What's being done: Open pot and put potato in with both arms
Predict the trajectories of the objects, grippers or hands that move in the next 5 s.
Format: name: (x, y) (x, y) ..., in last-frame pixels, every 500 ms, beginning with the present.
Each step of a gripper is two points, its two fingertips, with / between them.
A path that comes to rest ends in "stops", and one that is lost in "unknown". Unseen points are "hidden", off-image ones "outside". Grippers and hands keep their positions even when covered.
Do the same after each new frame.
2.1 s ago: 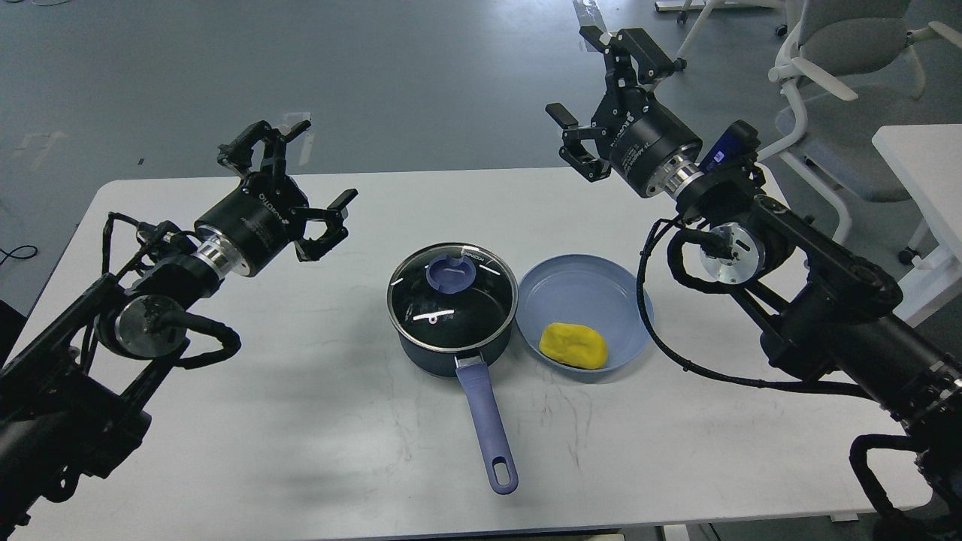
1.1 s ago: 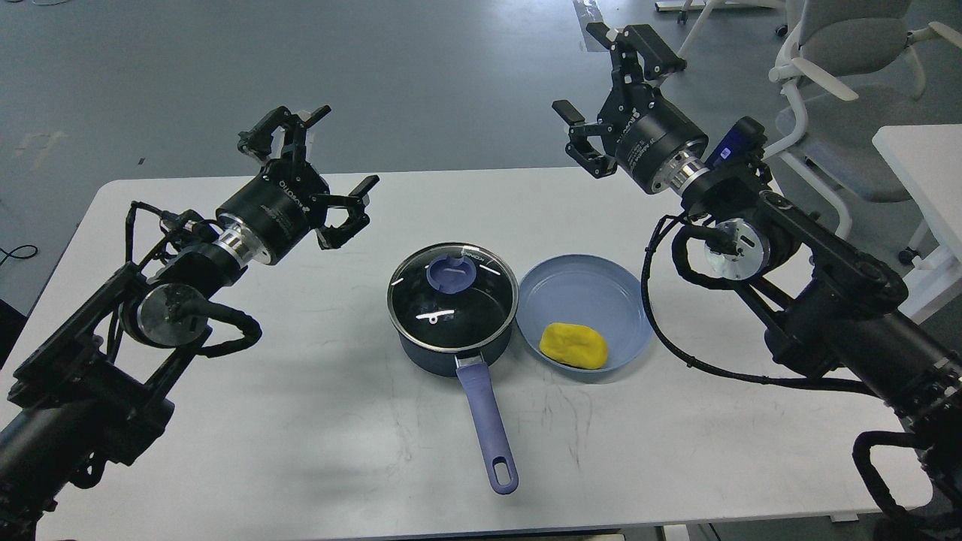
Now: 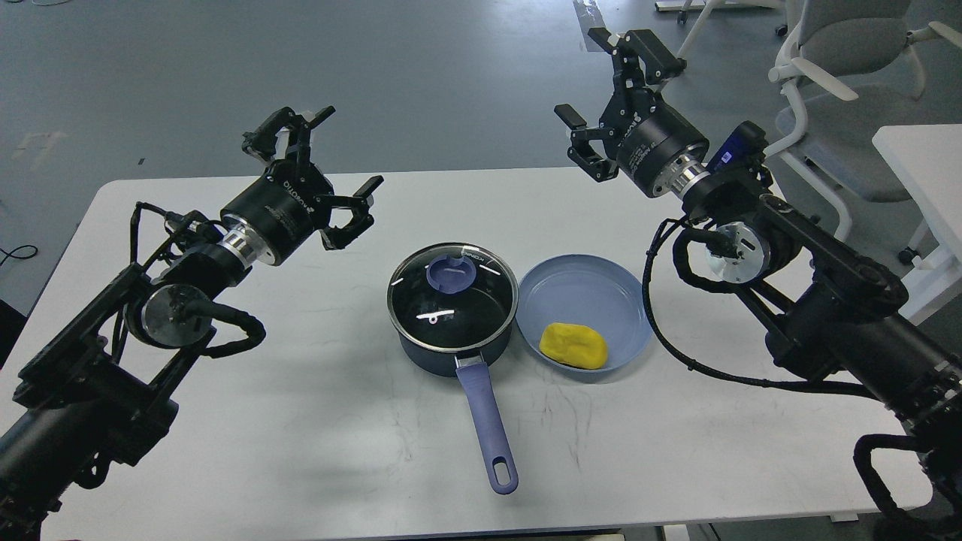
robot's left gripper: (321, 111)/(368, 171) (325, 102)/(364, 166) (345, 58)/(358, 117) (484, 148)/(439, 132) (491, 261)/(450, 214) (488, 278)/(448, 233) (492, 289)/(451, 245) (486, 289)/(446, 247) (483, 290)/(446, 253) (471, 277)/(457, 263) (484, 254)/(470, 238)
robot's right gripper: (595, 34)/(562, 104) (598, 35)/(565, 105) (606, 35)/(572, 104) (666, 33)/(623, 100) (747, 34)/(693, 97) (758, 44)/(704, 105) (768, 48)/(715, 110) (773, 50)/(719, 112) (777, 55)/(724, 116) (782, 59)/(729, 120) (786, 59)/(733, 120)

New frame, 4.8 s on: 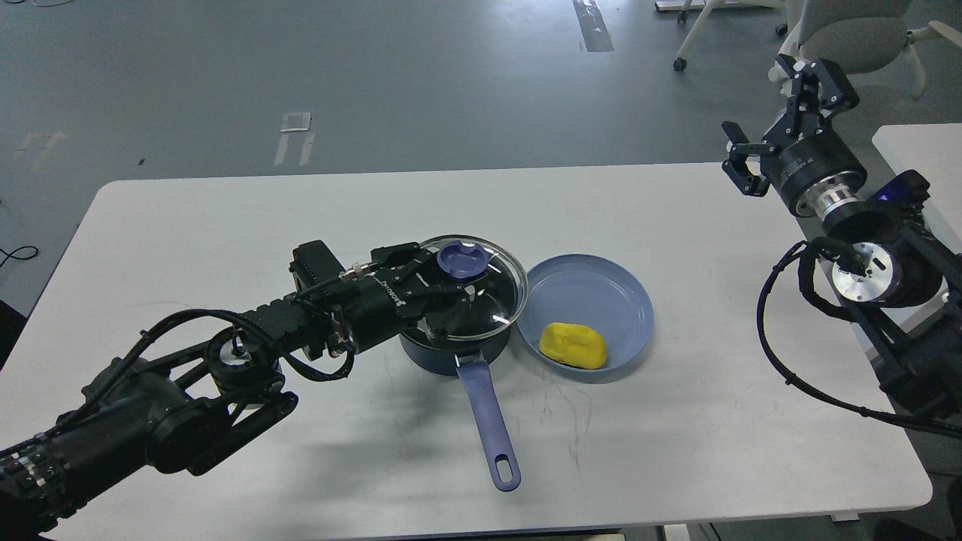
glass lid with blue knob: (464, 286) (388, 286) (311, 287) (295, 305) (292, 314) (293, 320) stops
robot's left gripper: (485, 271)/(470, 255) (400, 224)/(386, 209) (309, 259)/(291, 247) (315, 287)/(290, 276) (311, 308)/(264, 289) (302, 271)/(257, 261) (234, 40)/(219, 80) (317, 73)/(336, 140) (314, 94)/(329, 158) (304, 102)/(317, 165) (300, 106)/(313, 168)
robot's right gripper: (784, 60)/(731, 121) (784, 57)/(731, 118) (782, 62)/(730, 123) (786, 73)/(734, 132) (788, 79)/(738, 138) (794, 80)/(743, 138) (770, 78)/(724, 138) (640, 193)/(671, 195) (579, 313)/(611, 286) (568, 352)/(596, 325) (564, 342)/(580, 328)

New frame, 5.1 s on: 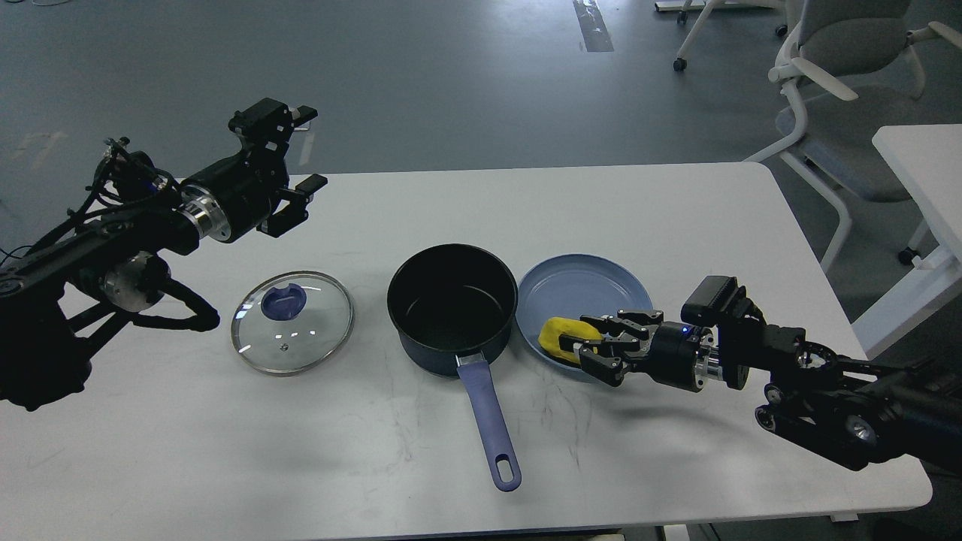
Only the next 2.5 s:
yellow potato: (571, 340) (573, 295) (495, 243) (490, 303) stops
robot's left gripper: (300, 106)/(313, 168) (307, 109)/(320, 171) (306, 100)/(320, 162) (302, 82)/(320, 147) (292, 76)/(328, 140) unknown
robot's right gripper: (564, 342)/(579, 328) (569, 292)/(583, 281) (488, 241)/(514, 223) (462, 210)/(498, 209) (578, 55)/(557, 123) unknown

